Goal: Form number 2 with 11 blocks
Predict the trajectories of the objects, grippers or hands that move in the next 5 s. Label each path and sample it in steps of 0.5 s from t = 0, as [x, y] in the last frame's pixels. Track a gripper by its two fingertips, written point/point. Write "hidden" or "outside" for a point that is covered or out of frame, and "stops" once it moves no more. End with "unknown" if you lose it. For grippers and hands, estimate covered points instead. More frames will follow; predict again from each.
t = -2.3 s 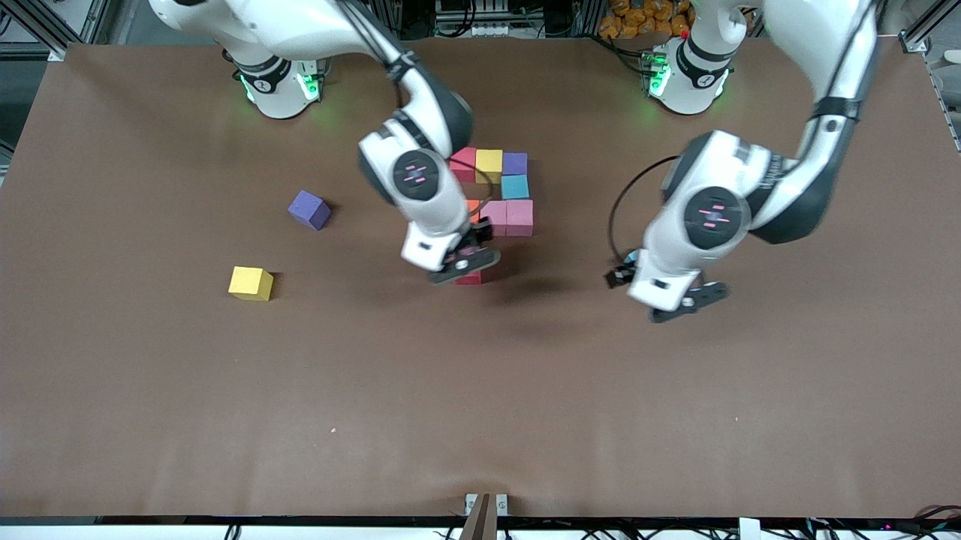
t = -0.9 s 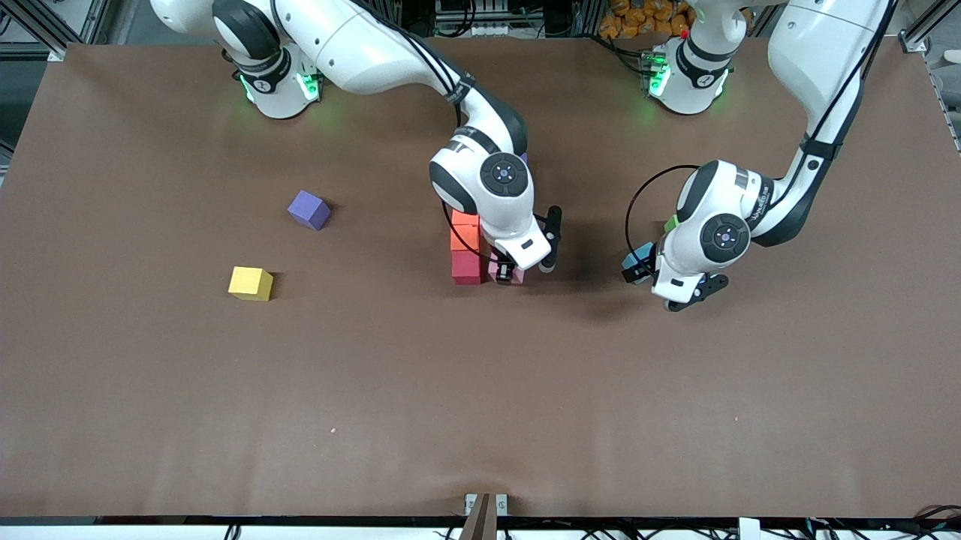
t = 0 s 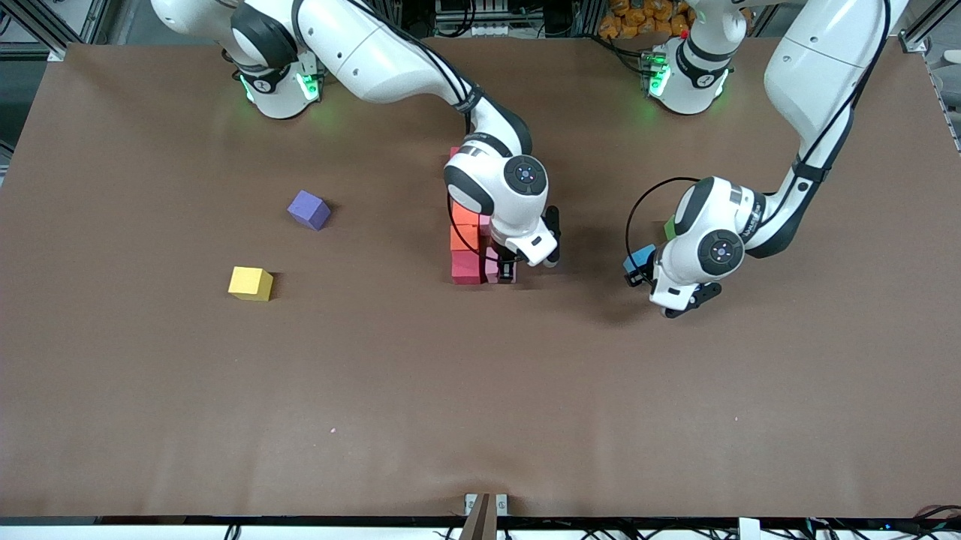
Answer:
light blue block: [641, 262] [643, 277] [641, 290] [638, 297] [636, 299] [633, 299] [623, 297] [612, 295] [603, 295] [583, 295] [554, 288]
robot's left gripper: [634, 277]/[656, 265] [638, 291]/[657, 276] [637, 308]/[653, 290] [640, 318]/[655, 298] [636, 318]/[649, 297] [635, 318]/[646, 296] [629, 317]/[637, 293] [611, 311]/[618, 287] [609, 311]/[612, 286] [584, 311]/[585, 286] [556, 303]/[555, 279]
robot's right gripper: [501, 277]/[502, 255] [501, 276]/[501, 254] [497, 275]/[498, 253] [497, 276]/[497, 254] [495, 278]/[495, 256] [495, 281]/[496, 257] [500, 287]/[501, 252] [507, 280]/[507, 246] [505, 282]/[506, 246] [468, 315]/[479, 277] [384, 365]/[409, 326]

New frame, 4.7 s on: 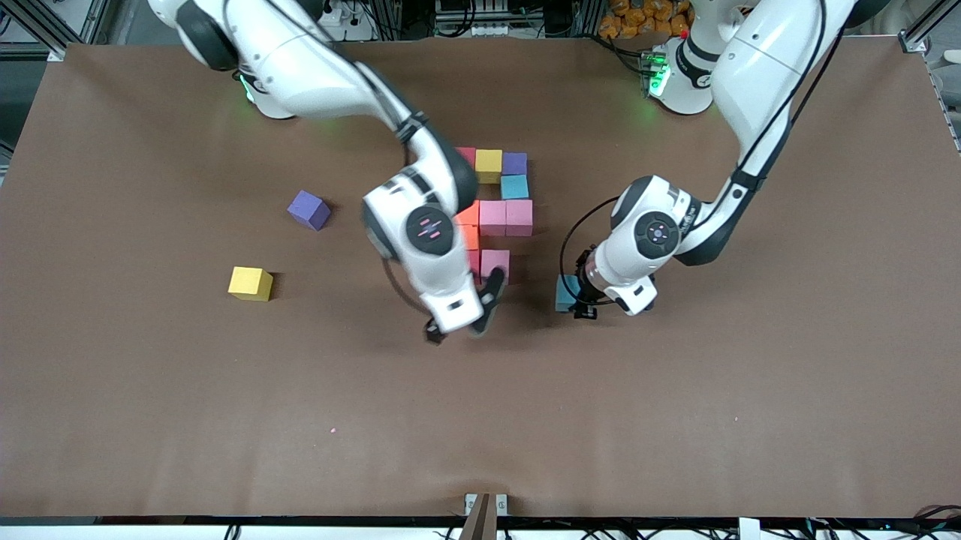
light blue block: [571, 294] [546, 285] [533, 279] [529, 274] stops
robot's left gripper: [573, 309]/[573, 285] [544, 300]/[543, 276] [538, 292]/[536, 269] [530, 288]/[530, 265] [529, 287]/[528, 264] [526, 285]/[526, 262] [526, 286]/[525, 260] [528, 296]/[526, 259] [550, 298]/[551, 258] [597, 313]/[609, 272] [655, 311]/[687, 276]
robot's right gripper: [441, 335]/[457, 295] [336, 382]/[367, 344] [215, 400]/[257, 370] [204, 373]/[244, 347] [226, 310]/[264, 284] [214, 281]/[253, 258] [164, 265]/[212, 247] [86, 245]/[142, 233] [51, 217]/[107, 210] [23, 202]/[85, 194] [26, 194]/[89, 186]

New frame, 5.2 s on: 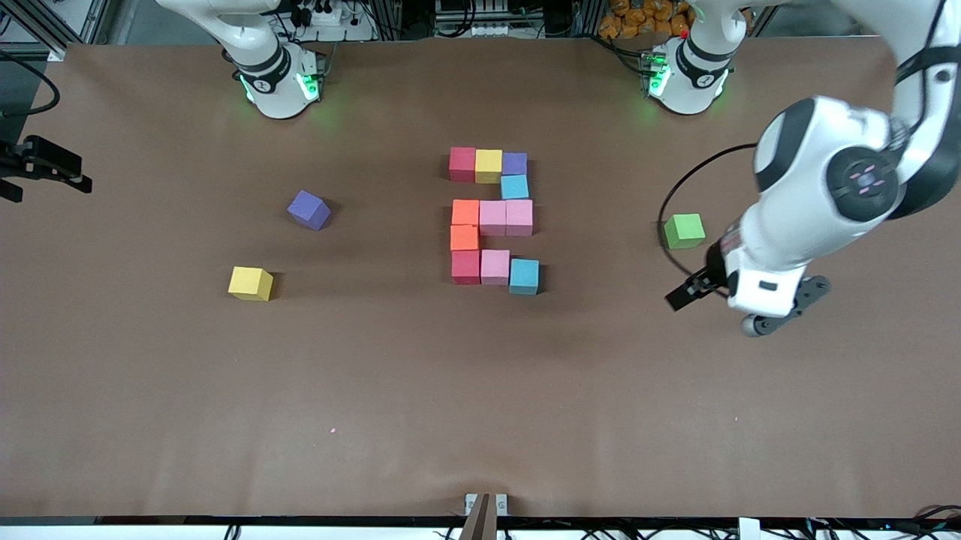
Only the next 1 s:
robot's left gripper: [673, 303]/[713, 275] [753, 247]/[811, 236] [799, 200]/[862, 194]

